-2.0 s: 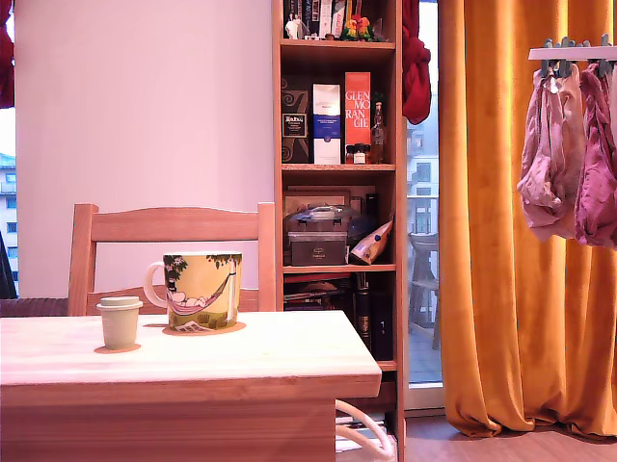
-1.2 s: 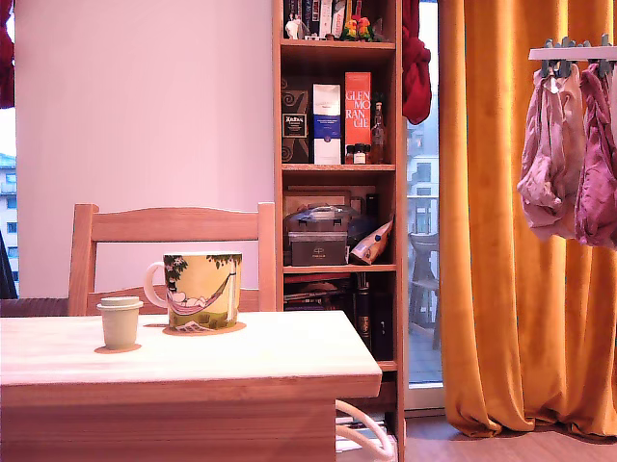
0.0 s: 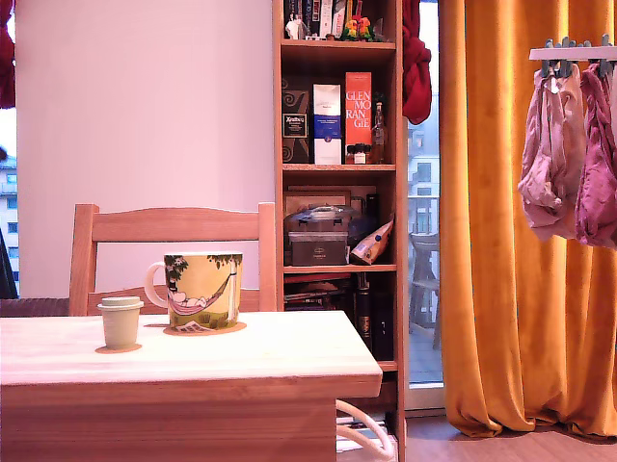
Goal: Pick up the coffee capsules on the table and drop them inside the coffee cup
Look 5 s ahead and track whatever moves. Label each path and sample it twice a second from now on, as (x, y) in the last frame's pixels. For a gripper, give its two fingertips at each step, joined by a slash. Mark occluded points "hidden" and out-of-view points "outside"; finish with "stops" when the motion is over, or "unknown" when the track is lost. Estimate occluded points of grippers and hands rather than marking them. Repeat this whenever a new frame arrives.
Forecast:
gripper: outside (0, 242)/(0, 242) outside/(13, 238) outside/(10, 234) outside/(19, 239) (3, 272)/(51, 271) (29, 315)/(75, 316) (36, 349)/(81, 352) (64, 348)/(105, 351) (95, 341)/(134, 344) (99, 342)/(136, 345)

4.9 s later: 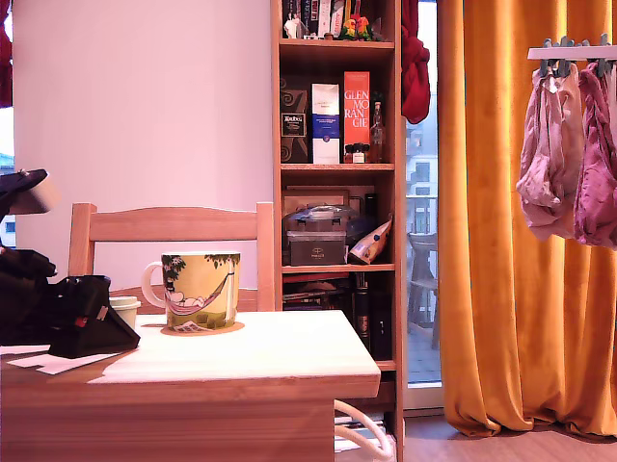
pale green coffee capsule: (119, 322) (119, 322) (123, 308) (142, 251) (170, 196) (194, 173) (197, 194) (200, 207) hidden hidden hidden
gripper: (99, 342)/(137, 344) (109, 342)/(126, 344) (114, 338)/(129, 339) (132, 254)/(147, 253) (174, 221)/(187, 218) (194, 199)/(208, 196) (196, 224)/(209, 222) (198, 226)/(212, 223) (194, 227)/(216, 223) (187, 232)/(221, 225) (198, 194)/(204, 192)

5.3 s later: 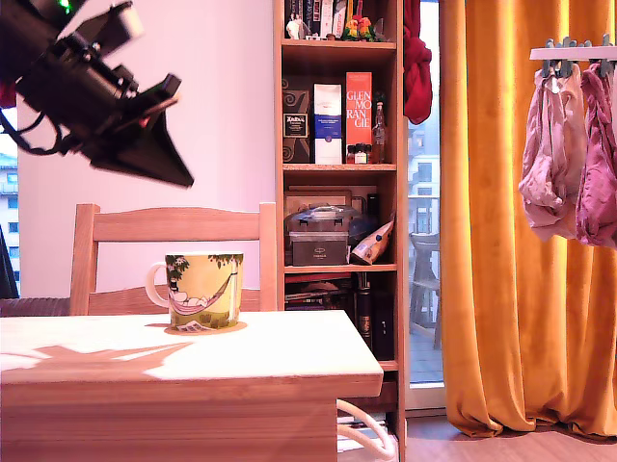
cream coffee capsule: hidden hidden (160, 325) (148, 328) (136, 330) stops
gripper: (192, 184)/(192, 184) (167, 196)/(167, 196) (86, 210)/(86, 210) (75, 196)/(75, 196) (91, 192)/(92, 192) (111, 182)/(111, 182) (108, 224)/(109, 224) (134, 217)/(134, 217) (125, 225)/(163, 203) (96, 225)/(159, 193) (80, 226)/(146, 198)

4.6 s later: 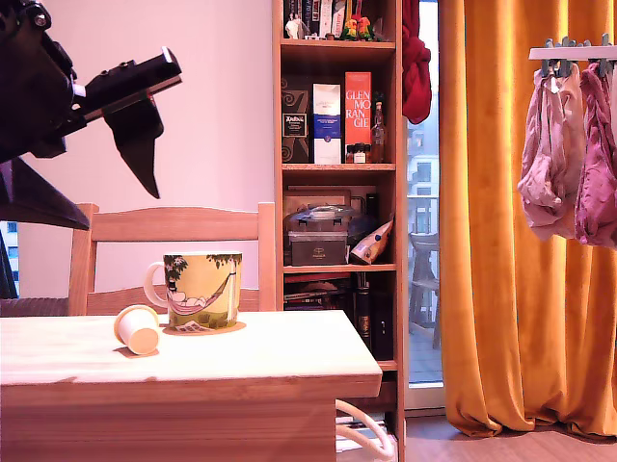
cream coffee capsule: (137, 330) (137, 330) (137, 330) (137, 330) (137, 330) (139, 330) (145, 318) (155, 225) (168, 182) (171, 132) (203, 161)
gripper: (90, 223)/(153, 192) (80, 226)/(146, 198) (78, 288)/(144, 264) (114, 315)/(174, 295) (111, 331)/(171, 311) (122, 348)/(162, 335) (136, 344)/(164, 337) (140, 227)/(162, 226) (153, 197)/(174, 196) (153, 132)/(172, 128) (194, 172)/(210, 169)

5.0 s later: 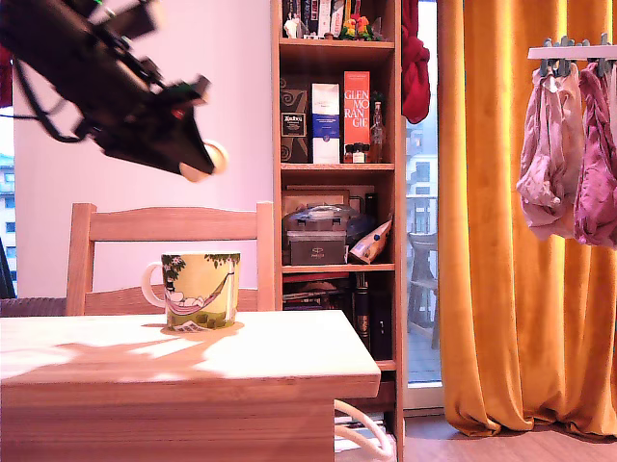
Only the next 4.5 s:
cream coffee capsule: (203, 161) (213, 210) (203, 216) hidden hidden hidden hidden hidden hidden hidden
gripper: (194, 172)/(210, 169) (203, 223)/(219, 220) (194, 227)/(211, 225) (191, 231)/(208, 228) (174, 232)/(214, 228) (177, 200)/(197, 197) (170, 127)/(170, 127) (122, 61)/(122, 61) (20, 31)/(20, 30) outside

